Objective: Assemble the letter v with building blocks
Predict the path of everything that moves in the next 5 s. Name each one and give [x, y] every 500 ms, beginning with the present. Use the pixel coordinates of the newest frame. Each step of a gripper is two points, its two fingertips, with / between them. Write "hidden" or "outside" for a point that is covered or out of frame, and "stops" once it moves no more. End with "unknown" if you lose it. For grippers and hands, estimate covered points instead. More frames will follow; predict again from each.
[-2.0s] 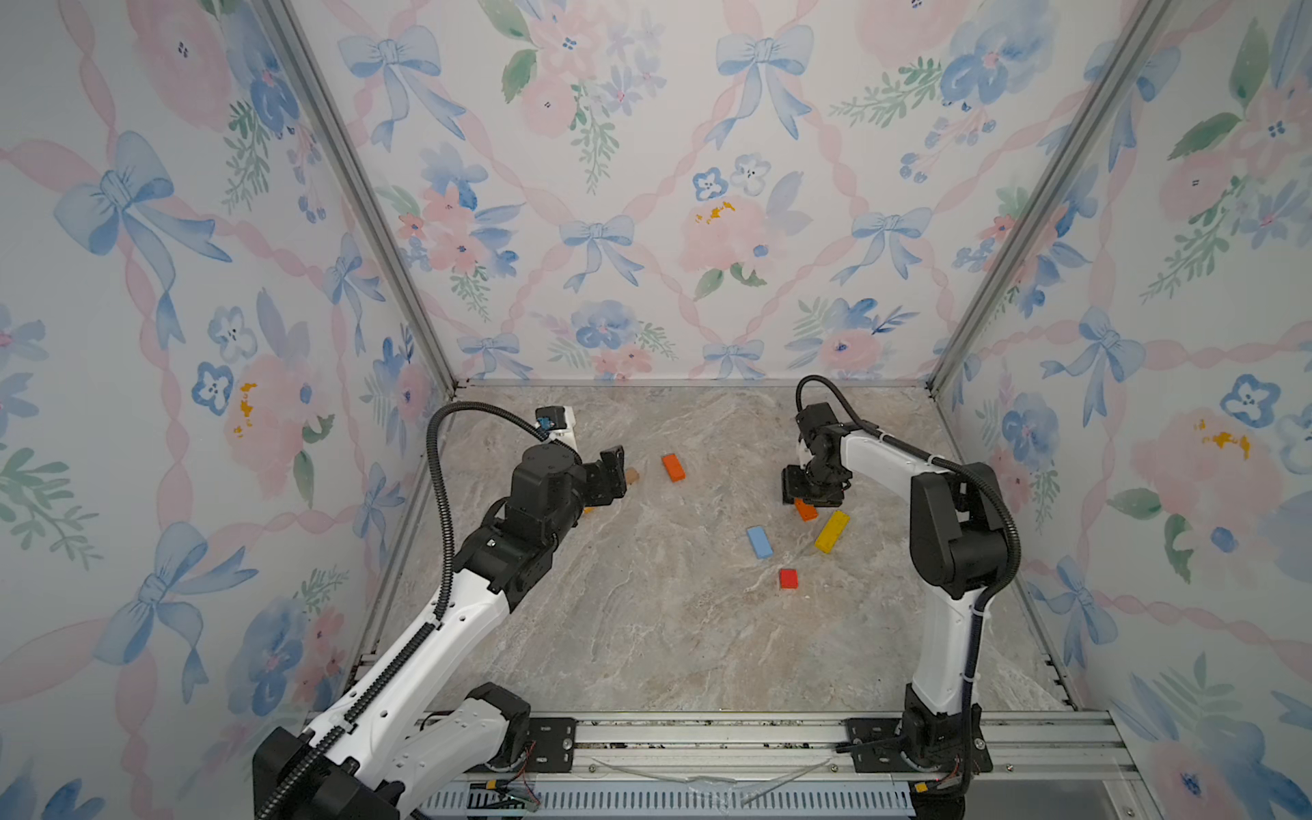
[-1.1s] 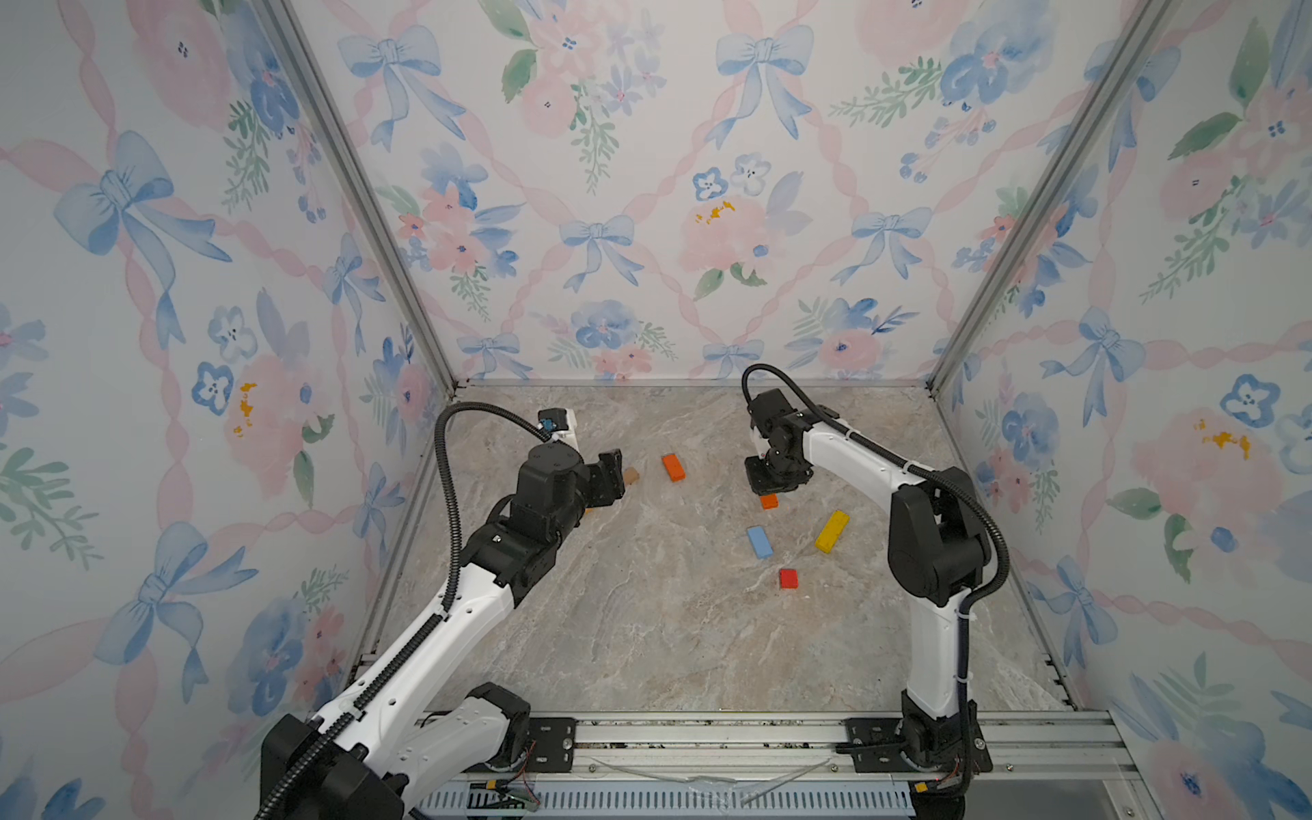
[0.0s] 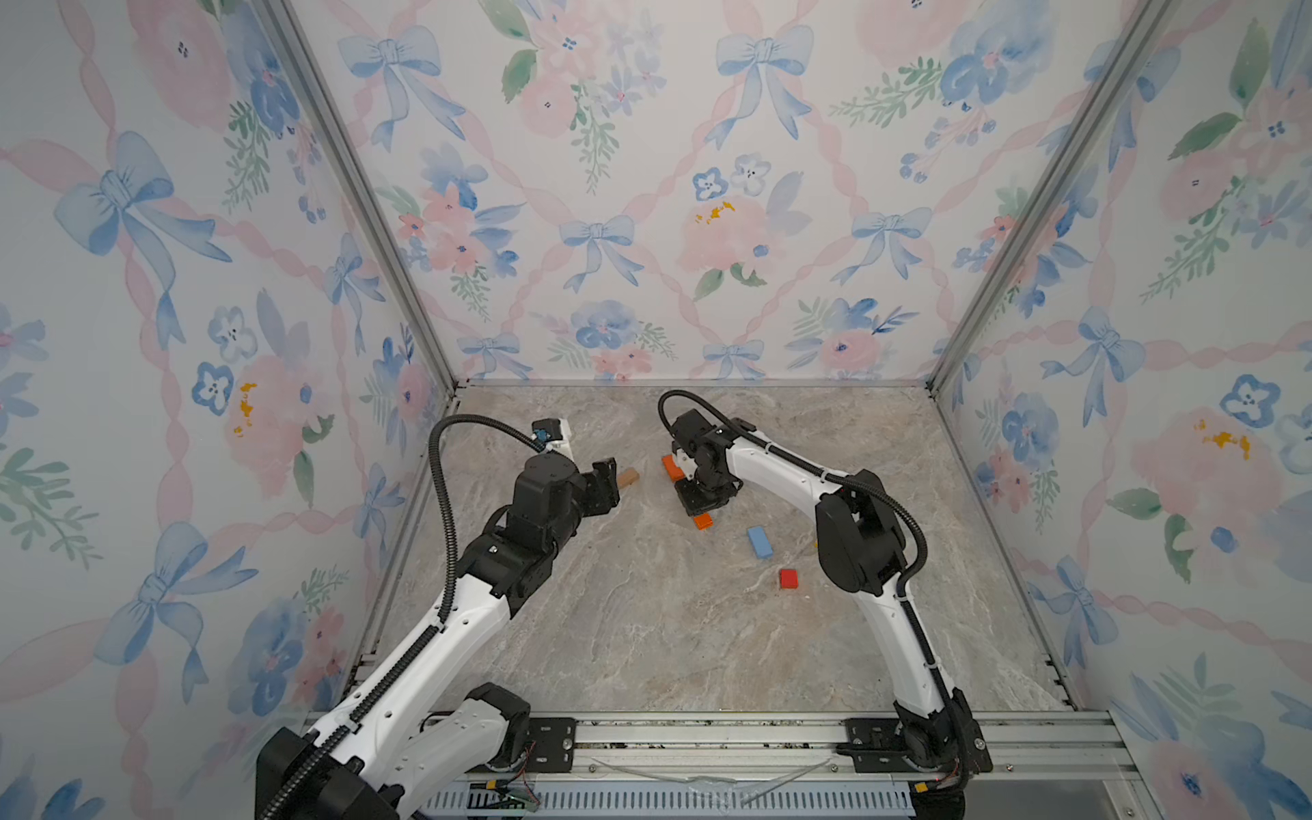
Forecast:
robot's right gripper: [689, 513]/[701, 508] [683, 507]/[695, 502] [682, 505]/[694, 501] [683, 501]/[694, 497] [684, 499]/[696, 495] [683, 497]/[694, 493] [681, 497]/[696, 492] [671, 495]/[703, 486] [708, 481]/[709, 481] [703, 520]/[704, 520] [699, 519]/[700, 519]

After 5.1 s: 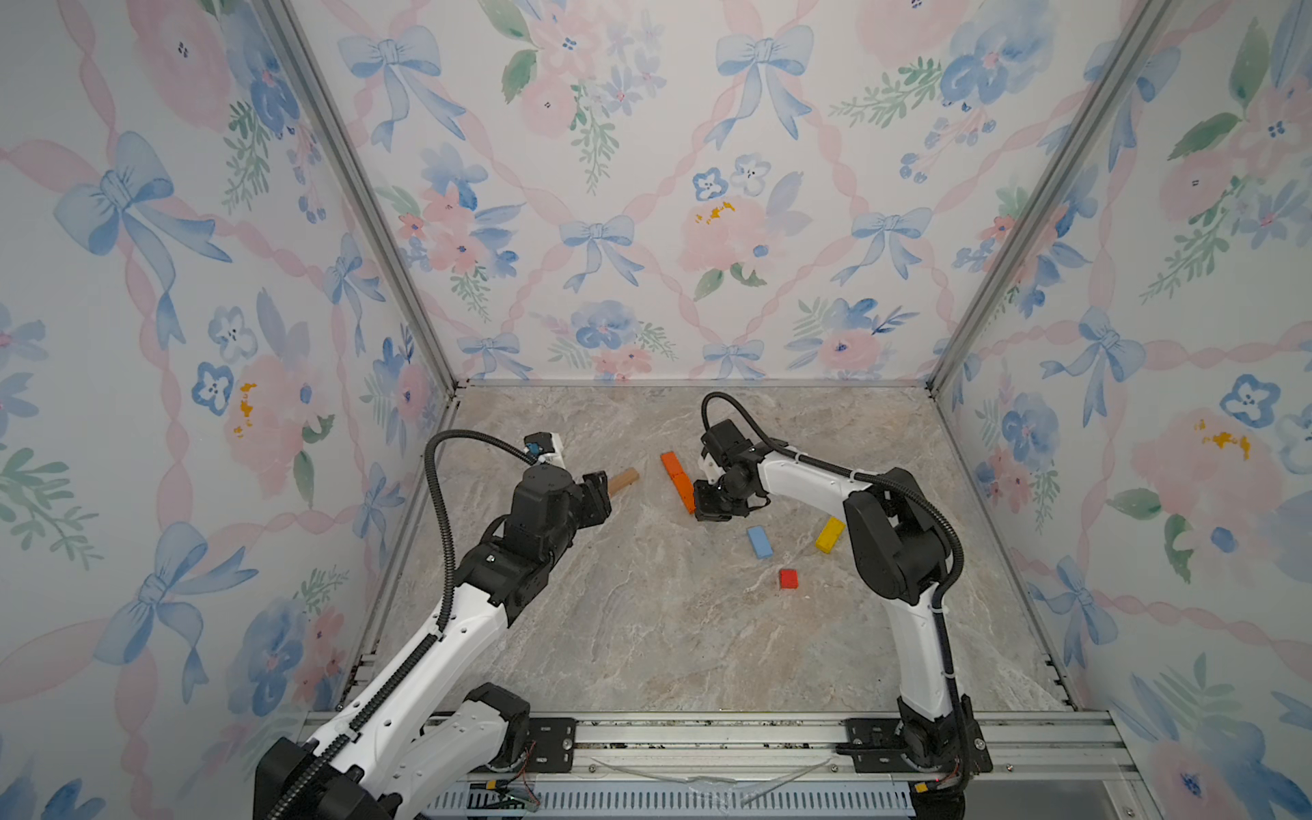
robot's left gripper: [574, 483]/[605, 475] [574, 483]/[604, 475] [574, 483]/[604, 475] [579, 484]/[607, 477] [601, 491]/[627, 485] stops
robot's right gripper: [698, 518]/[699, 518] [694, 513]/[695, 513] [692, 510]/[693, 510] [706, 497]/[707, 497] [767, 545]/[779, 545] [782, 580]/[814, 584] [777, 581]/[801, 584] [779, 578]/[795, 579] [752, 538]/[768, 537] [720, 521]/[734, 518] [705, 520]/[718, 515]

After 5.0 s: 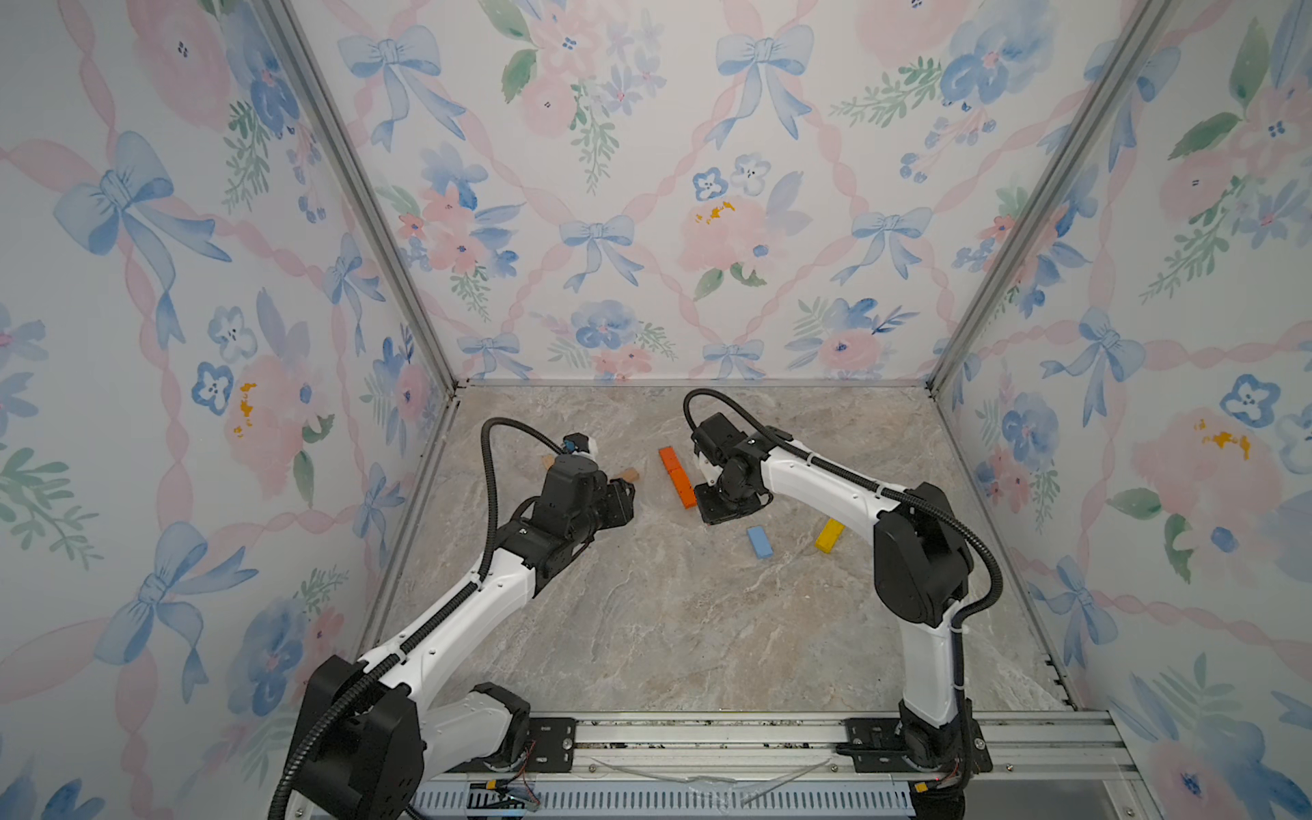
robot's left gripper: [609, 494]/[633, 489] [606, 493]/[630, 488] [606, 494]/[630, 489] [606, 496]/[629, 491] [606, 496]/[629, 491] [615, 497]/[630, 493] [657, 529]/[657, 529] [663, 542]/[663, 542] [667, 539]/[667, 539] stops
robot's right gripper: [705, 520]/[718, 515] [698, 528]/[710, 524] [693, 525]/[705, 519] [692, 522]/[704, 516] [684, 524]/[711, 512] [699, 496]/[727, 488] [715, 528]/[716, 528] [708, 538]/[709, 538] [701, 537]/[702, 537] stops

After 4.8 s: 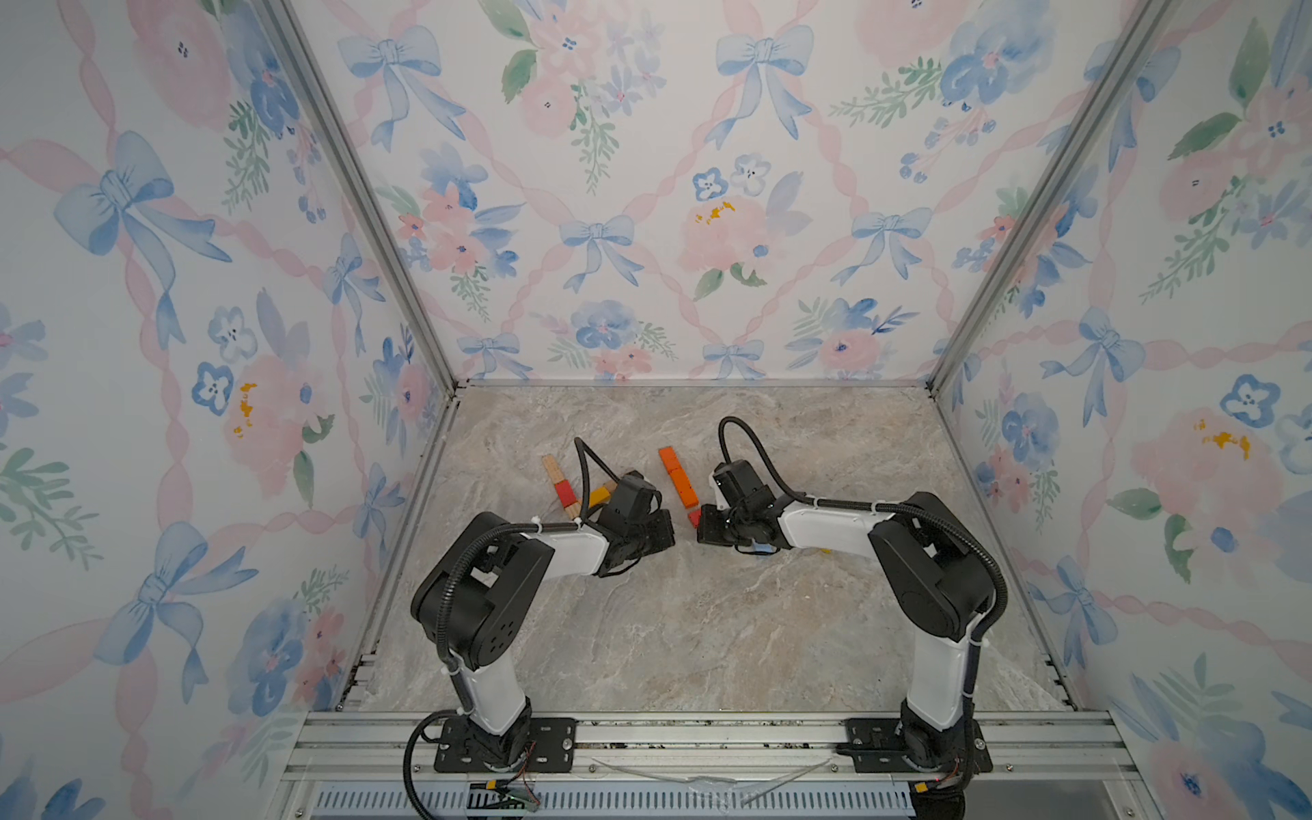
robot's left gripper: [671, 534]/[671, 534] [673, 530]/[673, 530] [674, 529]/[674, 529] [674, 530]/[674, 530] [675, 529]/[675, 529] [674, 528]/[674, 528] [674, 527]/[674, 527] [674, 523]/[674, 523] [669, 500]/[670, 500] [688, 496]/[702, 495] [729, 517]/[758, 518]
robot's right gripper: [700, 531]/[700, 531] [697, 527]/[698, 527] [699, 526]/[699, 526] [704, 524]/[705, 524] [703, 523]/[704, 523] [701, 520]/[702, 520] [700, 519]/[701, 519] [705, 525]/[706, 525] [733, 512]/[733, 512] [793, 523]/[797, 524] [828, 542]/[837, 546]

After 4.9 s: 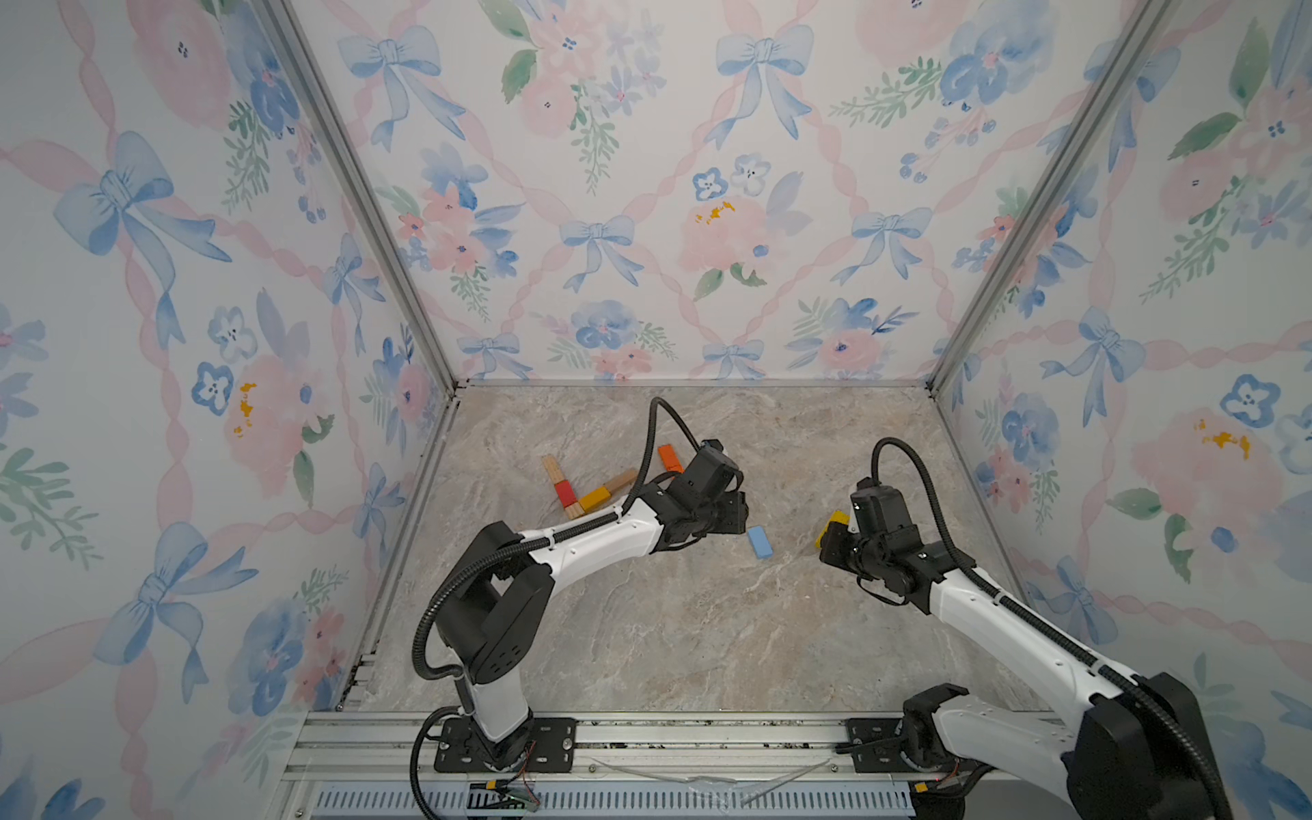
yellow block: [830, 531] [830, 531] [830, 531] hidden hidden hidden hidden hidden [740, 494] stops
robot's left gripper: [720, 512]/[747, 512] [776, 504]/[807, 511] [806, 518]/[833, 532] [828, 528]/[851, 544] [825, 524]/[843, 537] [820, 522]/[831, 531] [820, 503]/[831, 512] [780, 483]/[791, 492] [739, 498]/[749, 507] [731, 493]/[741, 502] [728, 490]/[737, 498]
robot's right gripper: [822, 541]/[829, 544] [856, 538]/[872, 545] [882, 542]/[901, 553] [886, 550]/[907, 561] [886, 550]/[906, 562] [883, 550]/[904, 562] [881, 550]/[901, 562] [875, 550]/[894, 561] [867, 547]/[885, 559] [858, 546]/[876, 557] [848, 545]/[867, 556]

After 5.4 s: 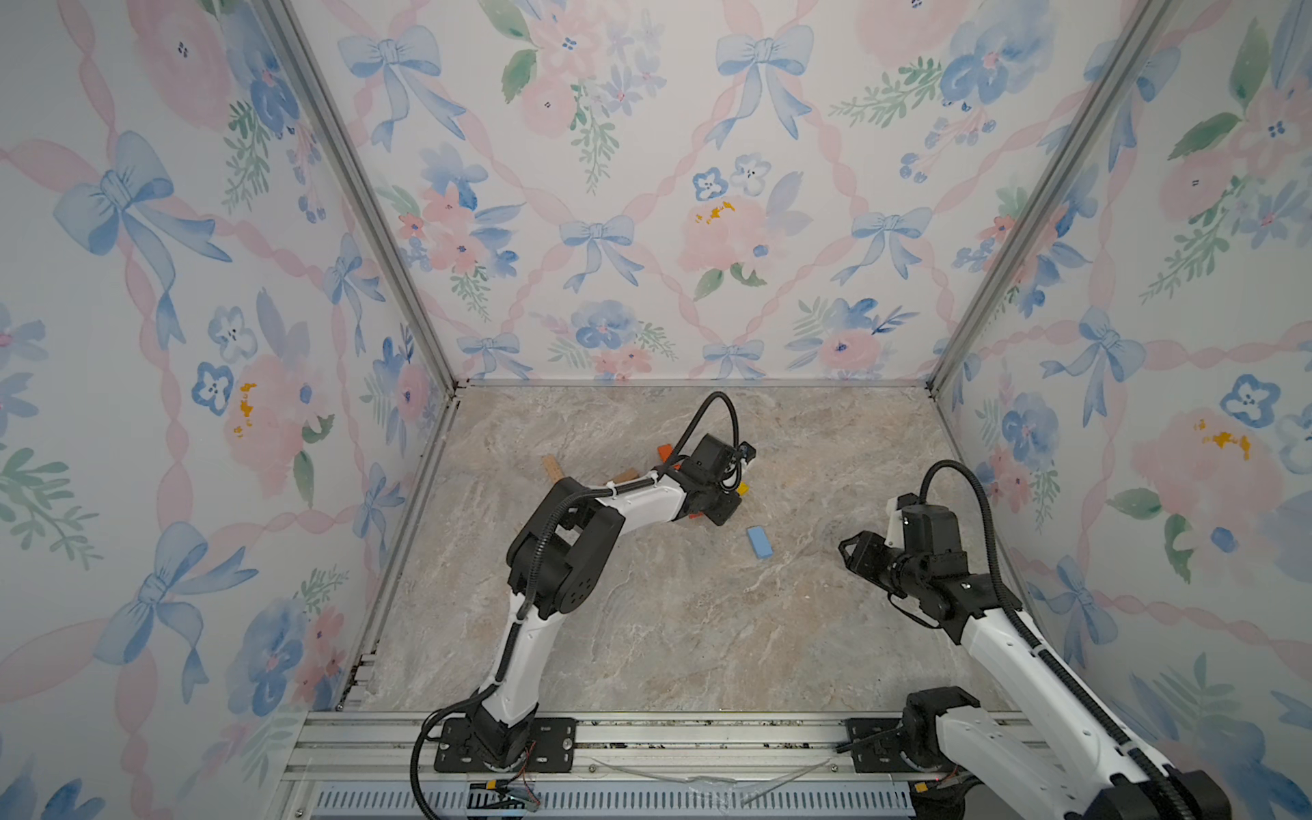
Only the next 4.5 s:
robot's left gripper: [724, 494]/[733, 502] [720, 497]/[729, 505] [720, 499]/[729, 507] [722, 494]/[733, 504] [721, 461]/[746, 479] [660, 417]/[664, 417] [626, 504]/[627, 503] [628, 514]/[629, 514] stops
robot's right gripper: [839, 546]/[858, 556] [835, 546]/[853, 556] [833, 546]/[852, 557] [833, 546]/[852, 557] [820, 536]/[842, 547] [758, 509]/[759, 509] [732, 510]/[733, 510] stops

